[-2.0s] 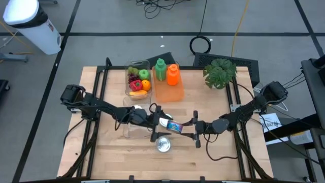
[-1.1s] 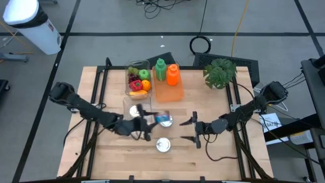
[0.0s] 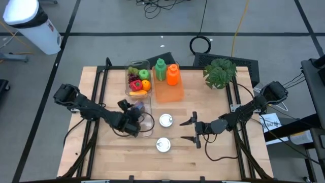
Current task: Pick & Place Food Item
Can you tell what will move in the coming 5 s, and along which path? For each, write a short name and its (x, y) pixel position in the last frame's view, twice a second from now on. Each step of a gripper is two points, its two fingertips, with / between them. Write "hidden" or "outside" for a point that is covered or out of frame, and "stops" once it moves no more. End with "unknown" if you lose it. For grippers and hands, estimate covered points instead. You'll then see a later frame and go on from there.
blue-labeled tin can: (138, 107) (137, 109) (140, 111) (142, 113) (142, 112) (141, 112) (141, 111) (142, 111) (141, 113) stops
robot's left gripper: (133, 104)/(137, 111) (133, 106)/(139, 117) (136, 107)/(141, 118) (140, 109)/(146, 120) (141, 110)/(145, 116) (142, 109)/(143, 114) (142, 110)/(142, 115) (143, 110)/(144, 119) (142, 112)/(145, 121) (142, 113)/(145, 123) (143, 115)/(147, 125)

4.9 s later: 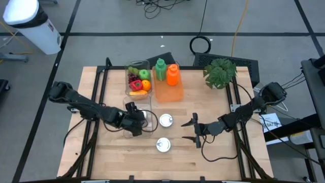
robot's left gripper: (142, 112)/(145, 122) (145, 130)/(146, 140) (144, 124)/(146, 134) (146, 124)/(147, 134) (152, 123)/(151, 134) (154, 121)/(152, 133) (152, 119)/(151, 131) (145, 111)/(145, 122) (141, 110)/(141, 122) (139, 112)/(138, 124) (138, 111)/(138, 122)

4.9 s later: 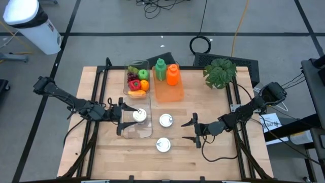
pale-labeled tin can: (166, 120) (166, 120) (166, 120) (166, 120) (167, 125) (167, 126) (167, 127) (167, 127) (168, 127) (168, 128) (167, 133)
robot's left gripper: (138, 110)/(138, 122) (141, 113)/(141, 124) (156, 115)/(158, 125) (162, 112)/(165, 121) (166, 129)/(166, 139) (167, 114)/(169, 124) (160, 111)/(163, 120) (156, 110)/(160, 118) (160, 120)/(161, 123) (163, 122)/(163, 123) (168, 125)/(168, 125)

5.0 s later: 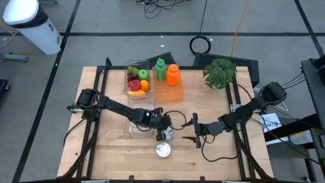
pale-labeled tin can: (167, 133) (170, 131) (170, 131) (170, 130) (173, 132) (173, 131) (173, 116) (179, 124) (186, 132) stops
robot's left gripper: (168, 125)/(168, 125) (171, 122)/(171, 122) (169, 133)/(169, 139) (165, 133)/(166, 137) (165, 138)/(165, 138) (164, 135)/(164, 135) (166, 120)/(166, 120) (166, 125)/(166, 126) (169, 122)/(169, 125) (176, 127)/(177, 136) (178, 128)/(180, 137)

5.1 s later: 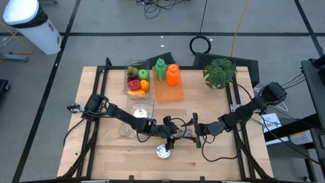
pale-labeled tin can: (185, 134) (185, 134) (185, 134) (183, 134) (170, 126) (157, 126) (144, 127) (137, 127) stops
robot's left gripper: (180, 129)/(181, 138) (181, 128)/(182, 137) (183, 129)/(183, 137) (180, 130)/(180, 136) (166, 121)/(167, 127) (139, 121)/(141, 126) (134, 128)/(135, 133) (133, 124)/(135, 129) (134, 118)/(139, 129) (135, 122)/(138, 132) (152, 131)/(151, 142)

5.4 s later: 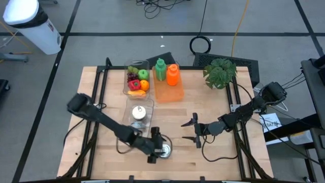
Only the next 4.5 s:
blue-labeled tin can: (139, 113) (139, 113) (136, 112) (129, 112) stops
silver-topped tin can: (140, 115) (140, 115) (136, 115) hidden hidden hidden hidden (130, 114) stops
pale-labeled tin can: (139, 126) (139, 126) (129, 125) (122, 125) (121, 125) (124, 125) (127, 125) stops
silver pull-tab tin can: (164, 151) (164, 151) (164, 144) (166, 128) (165, 123) (163, 120) (165, 115) stops
clear plastic container: (137, 119) (137, 119) (132, 118) (126, 117) stops
robot's left gripper: (167, 141)/(166, 152) (163, 135)/(163, 144) (159, 130)/(161, 136) (157, 130)/(158, 131) (162, 125)/(164, 129) (161, 120)/(165, 129) (162, 113)/(162, 122) (165, 108)/(164, 115) (168, 107)/(167, 116) (170, 109)/(167, 119)

